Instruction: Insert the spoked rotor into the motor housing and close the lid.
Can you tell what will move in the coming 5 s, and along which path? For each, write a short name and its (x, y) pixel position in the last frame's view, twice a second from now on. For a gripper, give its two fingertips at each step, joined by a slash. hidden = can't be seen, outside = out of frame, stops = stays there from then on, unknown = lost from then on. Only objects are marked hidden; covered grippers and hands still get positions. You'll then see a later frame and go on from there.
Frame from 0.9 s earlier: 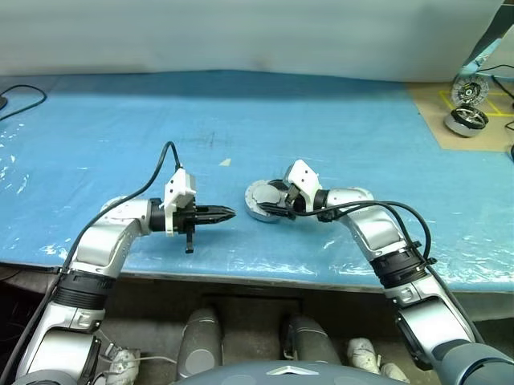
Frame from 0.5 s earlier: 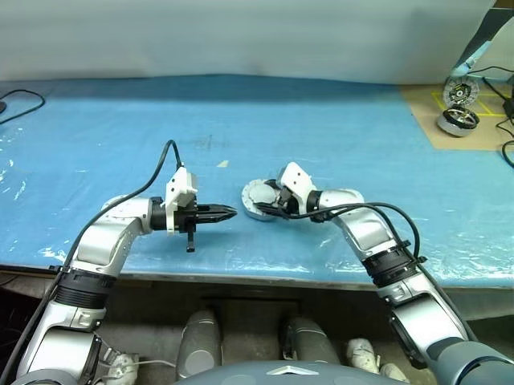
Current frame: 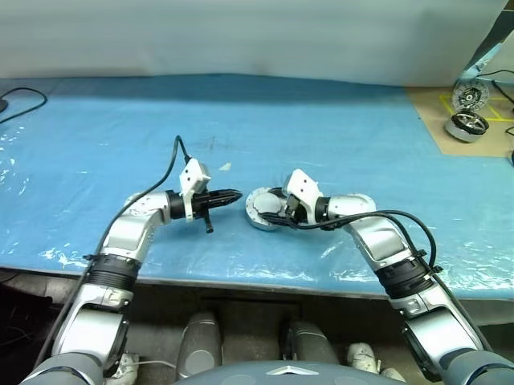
round silver motor lid: (266, 205) (268, 209) (270, 209) (271, 209) (271, 206) (271, 206) (267, 206) (264, 204) (260, 204) (256, 198) (257, 198)
round silver motor housing: (266, 211) (268, 214) (270, 215) (271, 214) (271, 212) (271, 212) (268, 211) (265, 208) (263, 207) (259, 201) (259, 201)
left gripper: (243, 192)/(242, 196) (253, 209)/(252, 212) (254, 209)/(254, 212) (256, 208)/(255, 211) (257, 208)/(256, 211) (256, 209)/(255, 212) (251, 210)/(251, 213) (249, 210)/(248, 213) (245, 208)/(244, 210) (242, 192)/(241, 195) (224, 163)/(222, 166)
right gripper: (259, 214)/(268, 192) (260, 217)/(270, 194) (260, 222)/(271, 195) (264, 221)/(275, 193) (273, 193)/(292, 168) (299, 211)/(302, 215) (274, 205)/(279, 213) (270, 201)/(276, 210) (269, 197)/(275, 206) (267, 189)/(272, 201) (269, 190)/(274, 201)

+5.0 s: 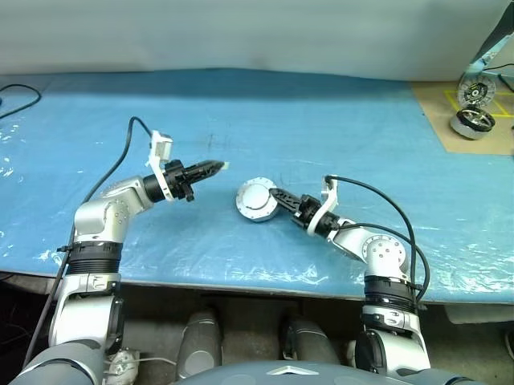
round silver motor lid: (257, 198) (271, 159) (257, 139) (251, 133) (251, 136) (254, 136) (243, 134) (212, 133) (204, 156) (199, 156) (195, 157)
round silver motor housing: (259, 201) (271, 164) (258, 144) (252, 139) (252, 141) (254, 141) (243, 139) (212, 137) (205, 160) (200, 161) (195, 162)
left gripper: (224, 163)/(222, 166) (204, 129)/(202, 140) (222, 135)/(226, 150) (239, 128)/(241, 151) (259, 127)/(254, 146) (264, 127)/(259, 144) (252, 124)/(248, 142) (221, 124)/(218, 140) (212, 148)/(212, 161) (200, 153)/(212, 163) (188, 158)/(212, 166)
right gripper: (269, 190)/(274, 201) (286, 154)/(288, 166) (274, 132)/(277, 148) (269, 125)/(272, 143) (268, 127)/(272, 144) (271, 128)/(274, 144) (270, 125)/(274, 143) (274, 135)/(274, 140) (271, 149)/(274, 154) (294, 166)/(304, 169) (318, 184)/(333, 183)

